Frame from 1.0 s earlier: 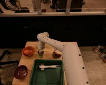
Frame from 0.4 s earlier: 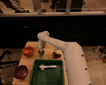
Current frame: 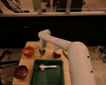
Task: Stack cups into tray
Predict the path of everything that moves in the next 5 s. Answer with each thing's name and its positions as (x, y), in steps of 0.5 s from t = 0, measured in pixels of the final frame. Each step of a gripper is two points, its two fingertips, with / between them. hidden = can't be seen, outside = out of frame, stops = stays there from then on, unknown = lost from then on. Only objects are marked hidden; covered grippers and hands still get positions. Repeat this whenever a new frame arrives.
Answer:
green cup: (42, 53) (44, 53) (44, 57) (45, 61) (45, 66) (46, 72) (49, 75) (50, 74) stops
small dark brown cup: (42, 51) (44, 52) (44, 55) (45, 60) (45, 65) (46, 71) (49, 74) (51, 73) stops
robot's right gripper: (41, 52)/(41, 51) (43, 51)/(43, 50) (43, 54)/(43, 53) (44, 57)/(44, 57) (45, 62)/(45, 61) (46, 68)/(46, 68) (48, 71)/(49, 70) (50, 70)/(50, 69) stops

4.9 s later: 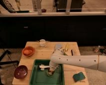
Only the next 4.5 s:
robot's right gripper: (50, 70)/(50, 69) (50, 70)/(50, 69) (50, 71)/(50, 68) (50, 71)/(50, 68) (50, 71)/(50, 68) (50, 71)/(50, 67) (49, 73)/(50, 66) (49, 74)/(50, 66) (49, 74)/(50, 66) (50, 72)/(50, 64)

